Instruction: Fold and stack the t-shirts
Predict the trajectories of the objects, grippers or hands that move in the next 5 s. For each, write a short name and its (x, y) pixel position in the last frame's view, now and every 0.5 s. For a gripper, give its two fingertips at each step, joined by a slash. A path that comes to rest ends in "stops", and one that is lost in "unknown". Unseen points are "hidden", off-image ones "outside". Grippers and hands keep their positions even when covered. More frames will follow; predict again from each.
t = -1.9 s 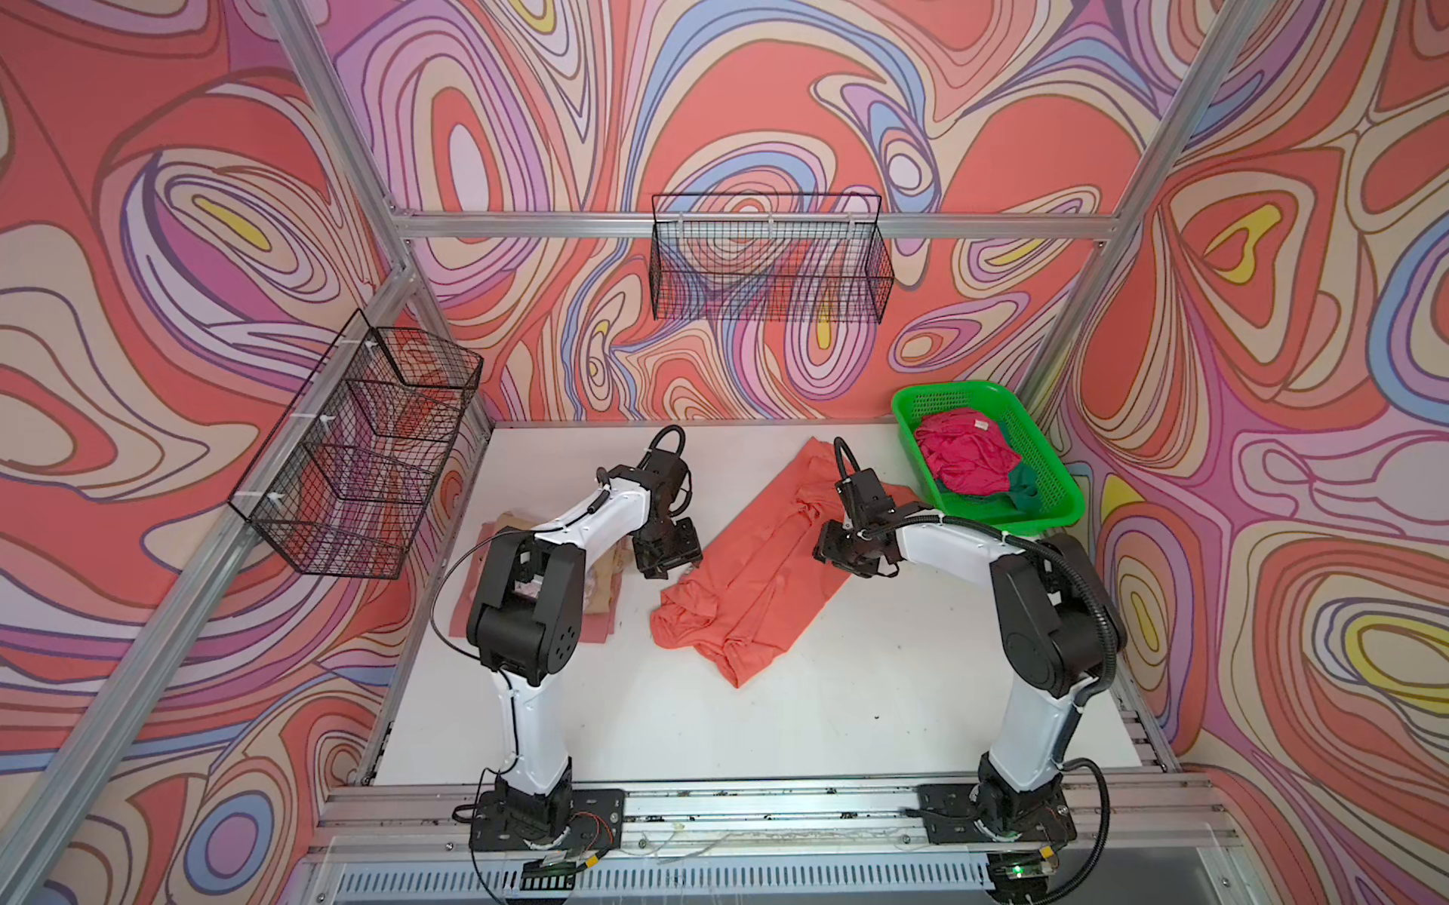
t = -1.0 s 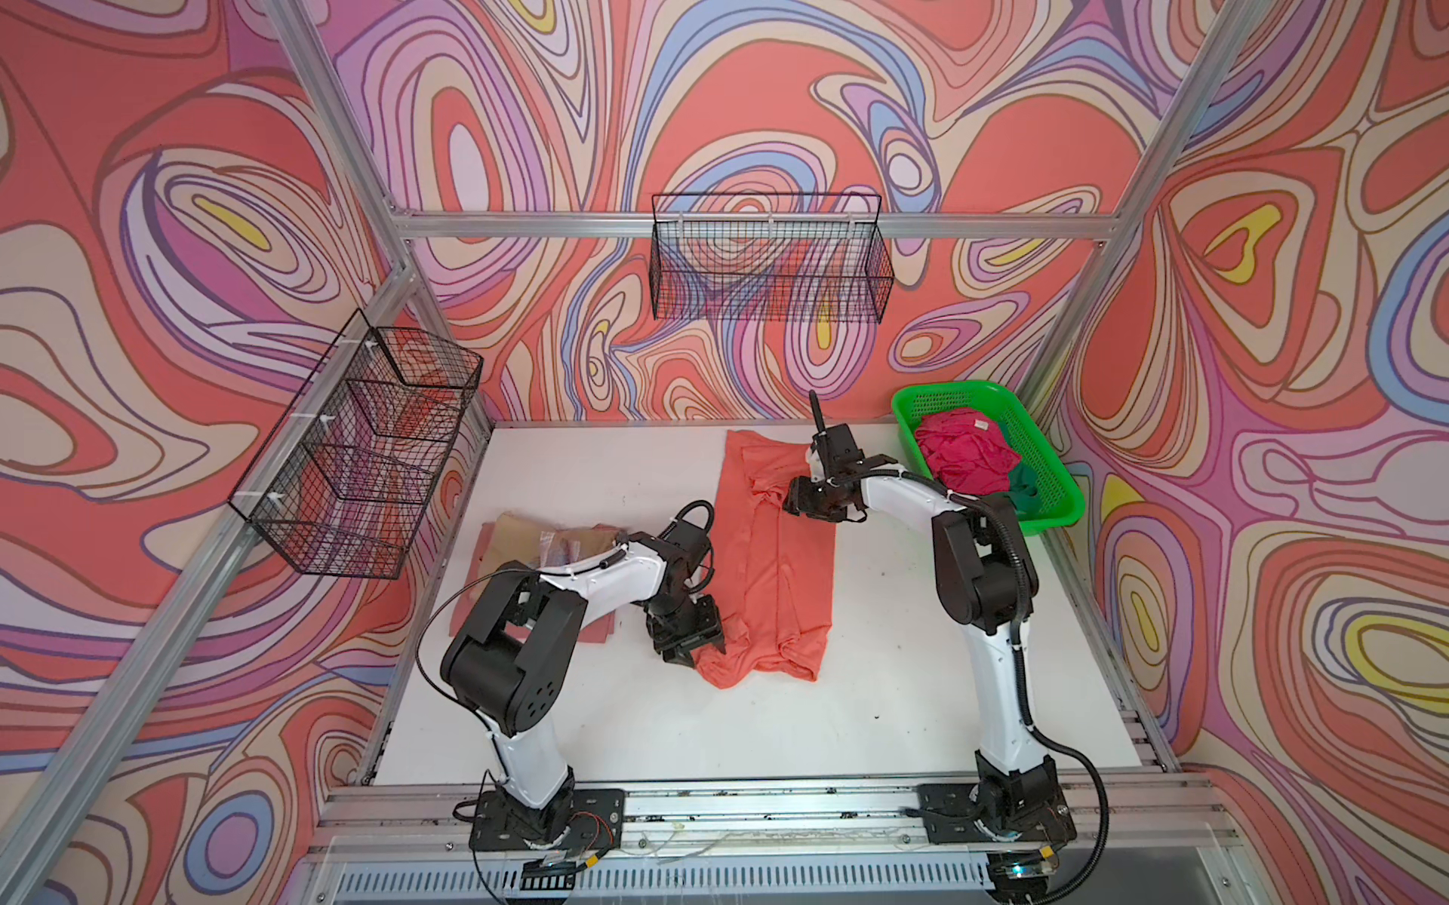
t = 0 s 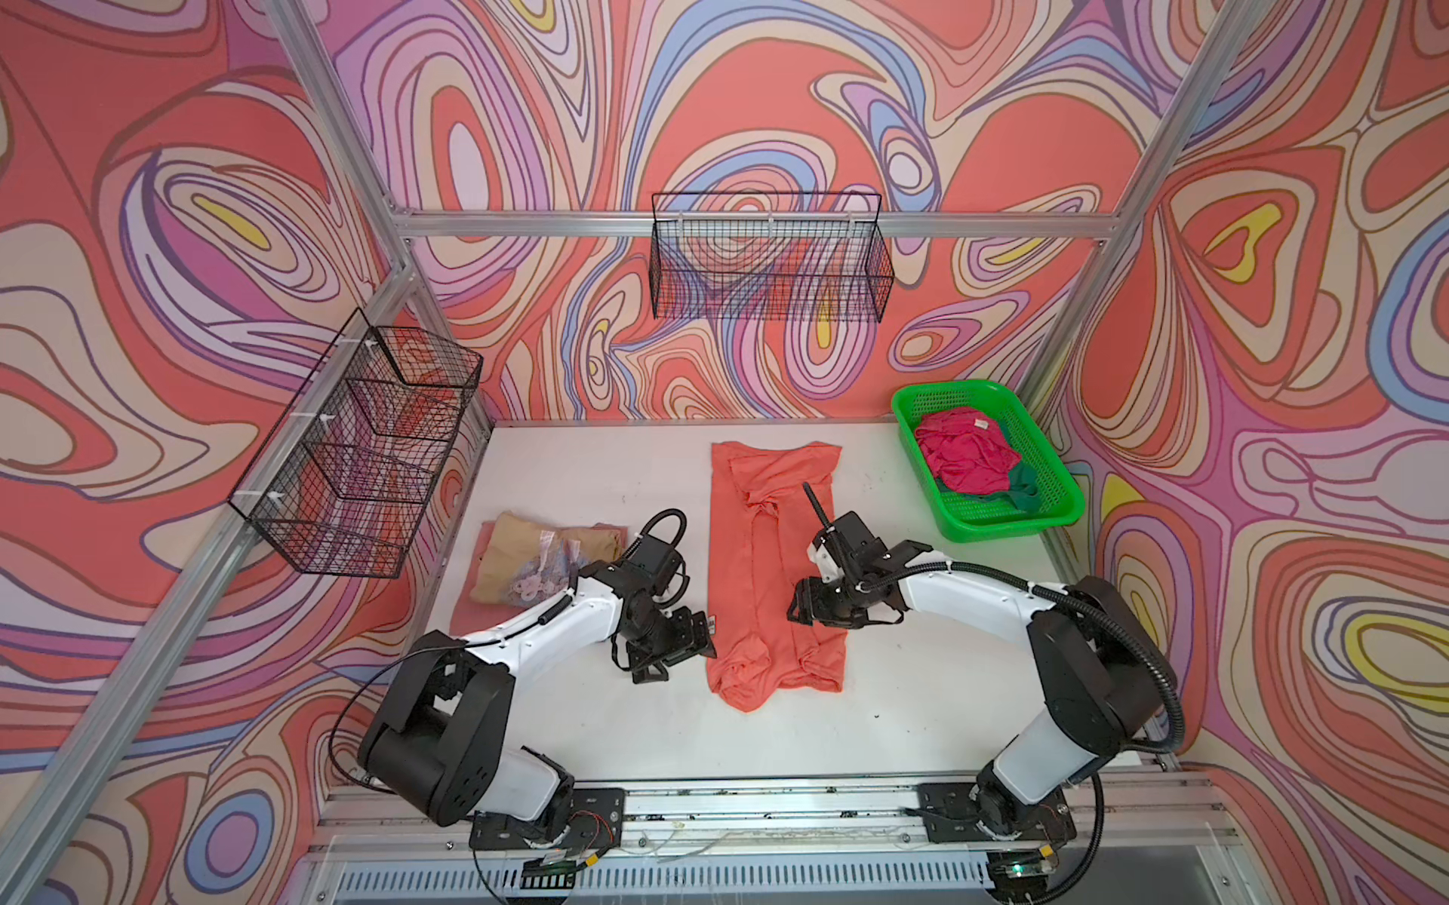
robot's left gripper: (670, 678)/(715, 657) (673, 679)/(717, 660) (674, 678)/(717, 660) (674, 683)/(717, 665) (675, 682)/(718, 664) (675, 683)/(718, 664) (687, 690)/(725, 674) (705, 690)/(736, 678) (718, 690)/(734, 683) (726, 678)/(727, 677) (728, 640)/(730, 640)
robot's right gripper: (788, 618)/(817, 621) (765, 635)/(793, 638) (780, 623)/(811, 626) (778, 638)/(808, 641) (756, 634)/(783, 639) (773, 614)/(802, 621) (832, 681)/(860, 689) (824, 685)/(845, 691) (829, 687)/(834, 688) (832, 678)/(832, 678) (833, 637)/(833, 637)

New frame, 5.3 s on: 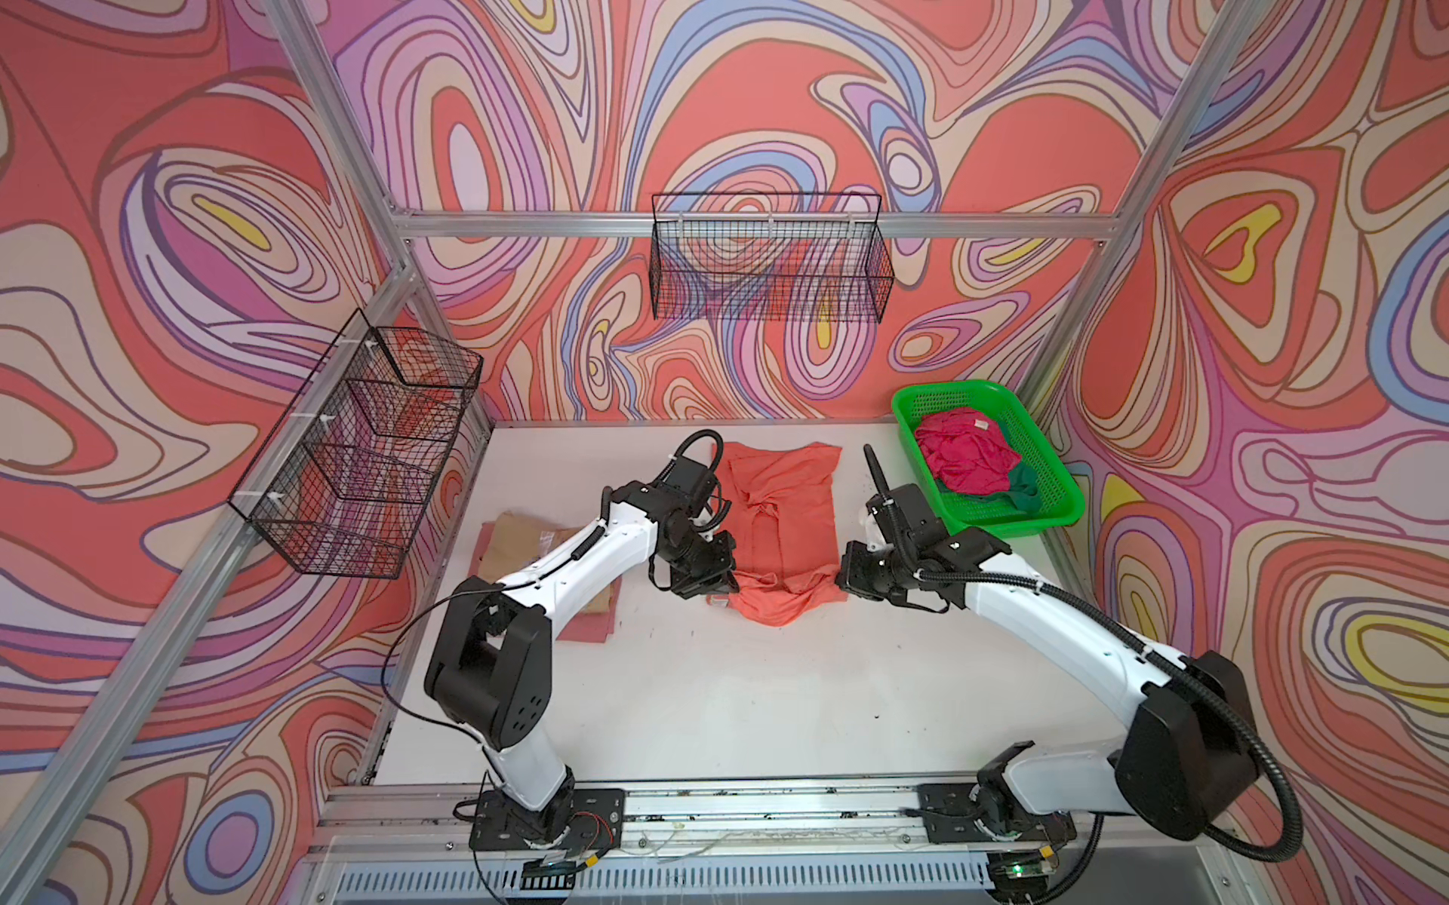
robot's left gripper: (736, 590)/(737, 590) (735, 541)/(737, 541) (733, 525)/(735, 524) (713, 526)/(738, 510) (694, 546)/(727, 525) (690, 552)/(722, 532) (690, 555)/(722, 535) (694, 557)/(724, 537) (694, 564)/(724, 544) (694, 569)/(726, 548) (696, 584)/(728, 564)
robot's right gripper: (837, 580)/(837, 580) (827, 537)/(827, 537) (818, 521)/(818, 521) (814, 506)/(834, 514) (765, 551)/(777, 556) (755, 539)/(765, 542) (756, 490)/(767, 492) (765, 525)/(776, 528) (762, 506)/(772, 508) (787, 501)/(803, 506) (819, 566)/(849, 577)

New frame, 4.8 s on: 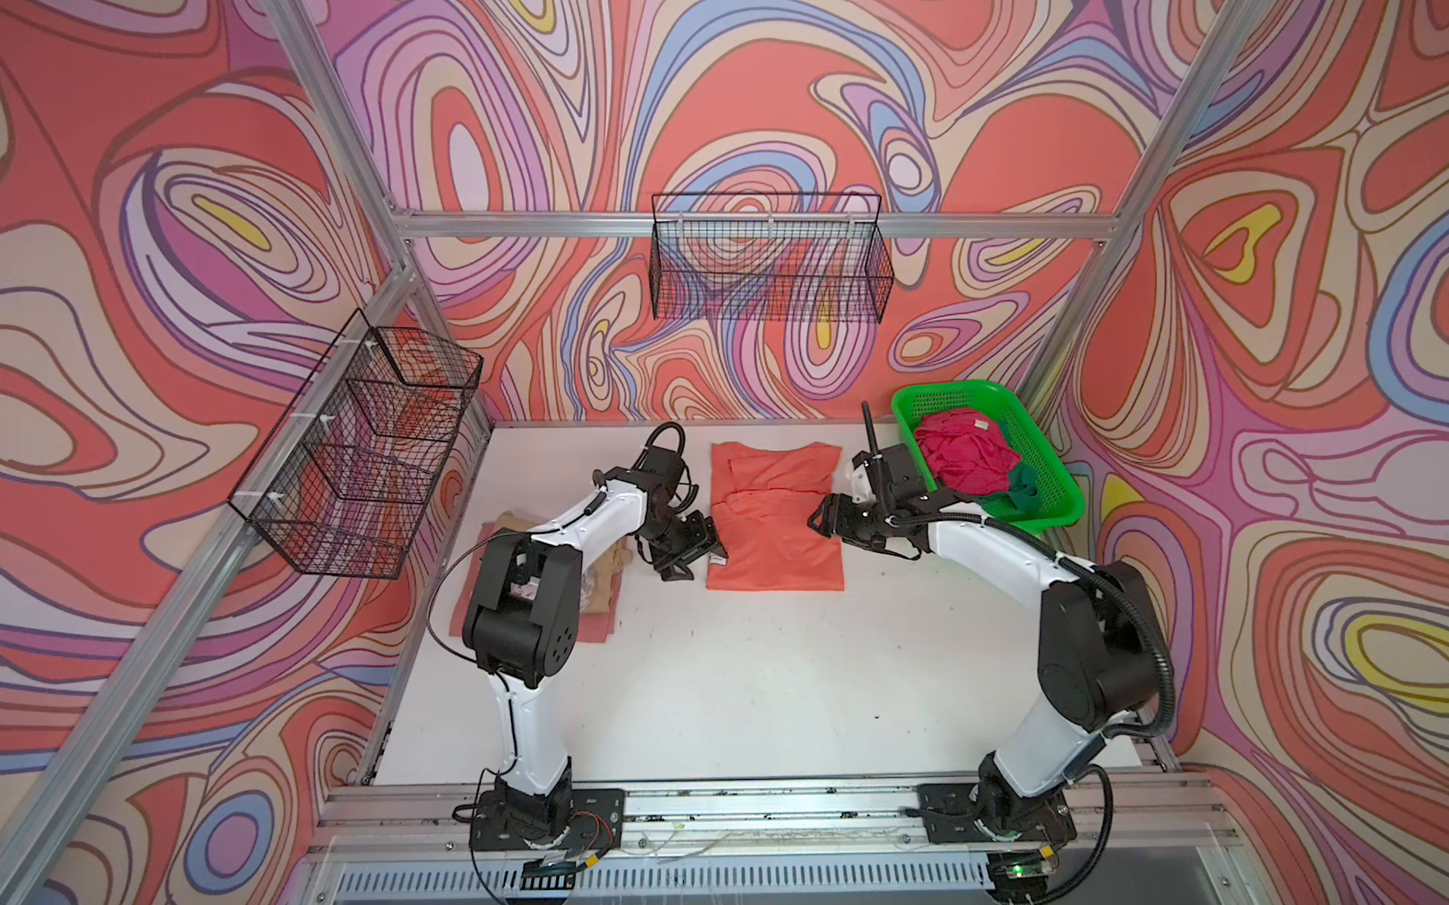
coral t-shirt: (774, 518) (774, 518) (774, 518) (777, 523) (772, 548) (773, 533) (776, 532) (774, 530) (773, 524) stops
robot's left gripper: (696, 577)/(728, 557) (703, 593)/(731, 577) (709, 592)/(729, 580) (719, 587)/(720, 587) (714, 604)/(715, 603) (717, 535)/(719, 535) (719, 515)/(720, 515) (713, 509)/(714, 509) (715, 498)/(718, 496) (710, 496)/(733, 479) (730, 488)/(766, 458)
robot's right gripper: (809, 524)/(837, 534) (821, 594)/(848, 605) (816, 583)/(837, 592) (828, 589)/(828, 589) (838, 598)/(838, 598) (830, 536)/(830, 536) (831, 507)/(831, 507) (821, 491)/(821, 491) (818, 484)/(818, 484) (821, 475)/(831, 485) (797, 476)/(804, 482)

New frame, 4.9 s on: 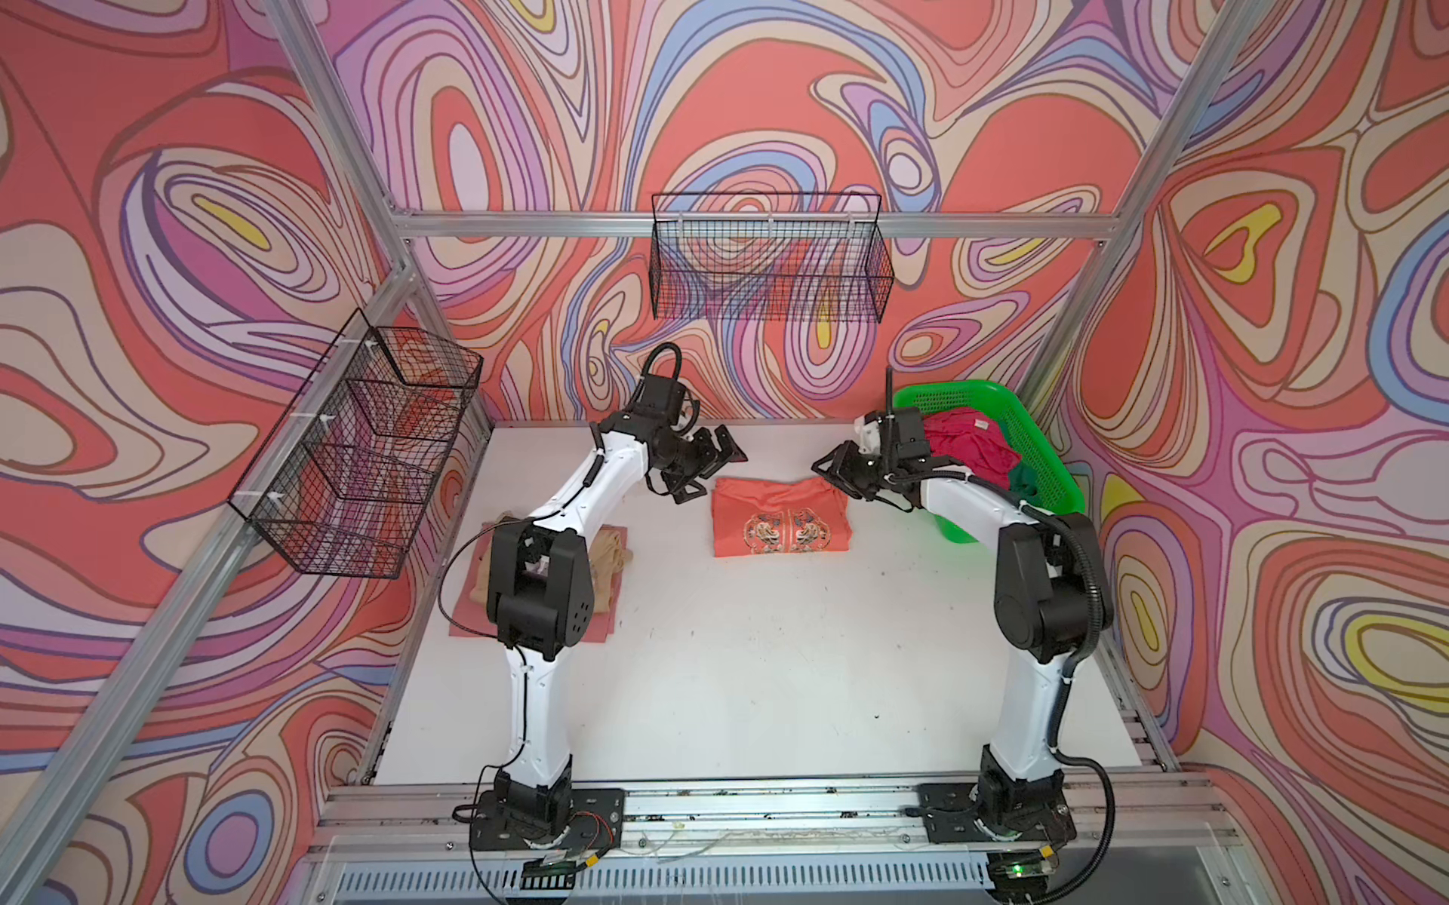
coral t-shirt: (779, 518) (779, 518) (777, 520) (775, 522) (770, 550) (768, 588) (768, 588) (769, 588) (763, 588) (730, 565) (669, 552)
robot's left gripper: (711, 491)/(749, 459) (754, 504)/(786, 476) (743, 501)/(773, 468) (751, 532)/(775, 497) (737, 566)/(764, 531) (694, 570)/(737, 542) (647, 625)/(697, 600) (677, 622)/(721, 605) (709, 618)/(720, 613) (711, 586)/(713, 585) (586, 510)/(588, 509)
robot's right gripper: (811, 468)/(822, 476) (796, 481)/(805, 488) (806, 476)/(820, 489) (783, 523)/(793, 535) (792, 553)/(803, 565) (809, 545)/(837, 559) (825, 572)/(863, 581) (810, 572)/(839, 579) (777, 578)/(791, 582) (762, 582)/(763, 583) (630, 516)/(631, 516)

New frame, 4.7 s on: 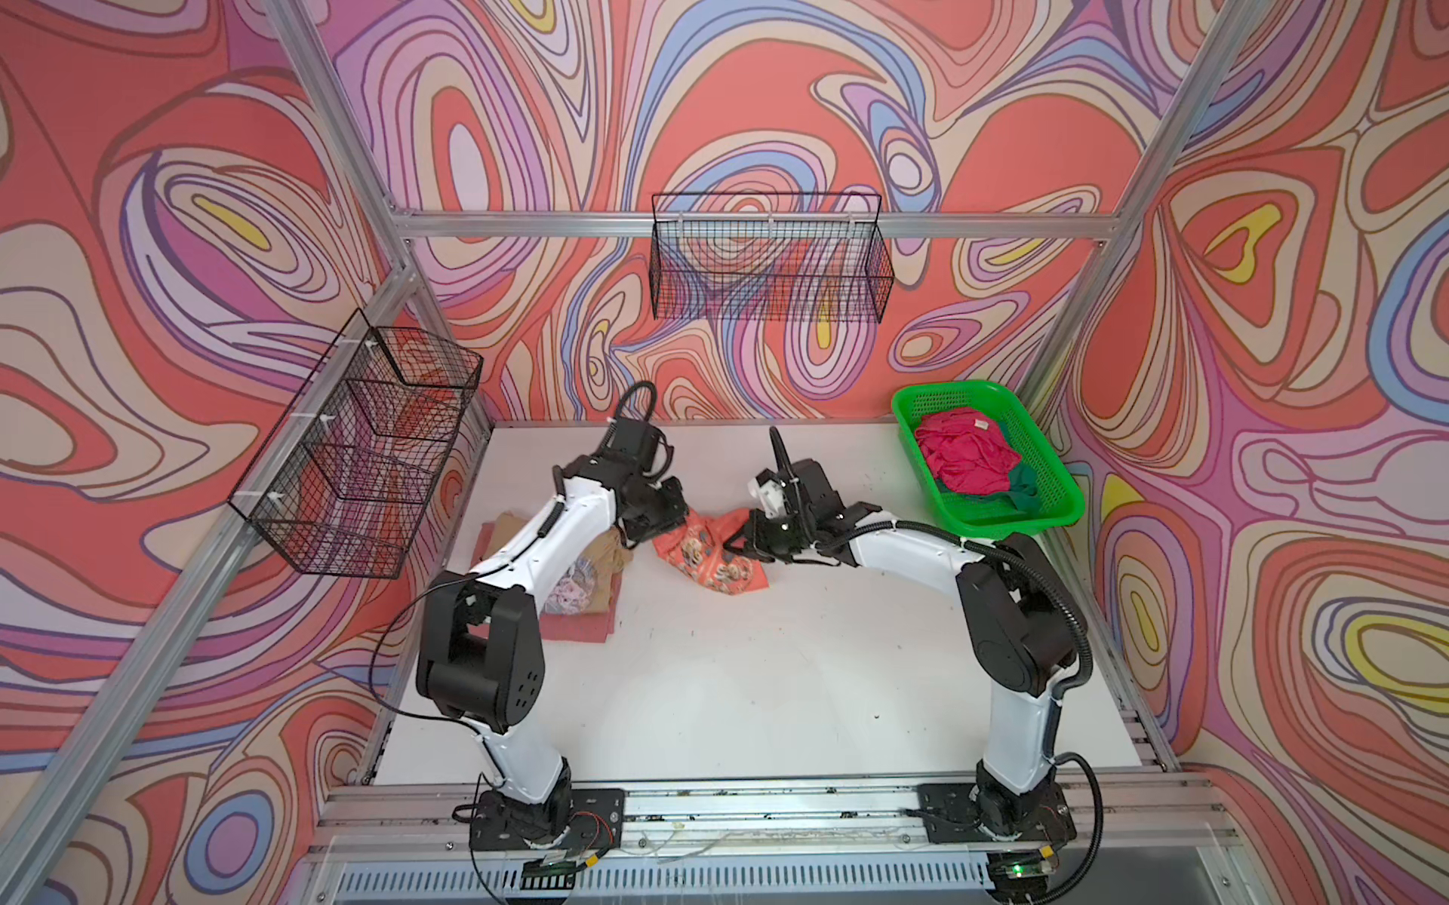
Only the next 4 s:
coral t-shirt: (713, 552) (640, 552) (567, 552) (547, 564) stops
robot's left gripper: (679, 521)/(681, 520) (525, 517)/(528, 516) (484, 552)/(487, 551) (467, 557)/(504, 539) (482, 574)/(533, 537) (549, 552)/(602, 525) (538, 533)/(597, 518) (519, 564)/(574, 549) (542, 552)/(597, 545)
robot's right gripper: (722, 546)/(722, 546) (585, 529)/(586, 529) (566, 535)/(567, 535) (571, 554)/(575, 555) (582, 542)/(609, 549) (705, 460)/(749, 465) (921, 493)/(978, 505) (924, 529)/(977, 541) (924, 525)/(976, 536)

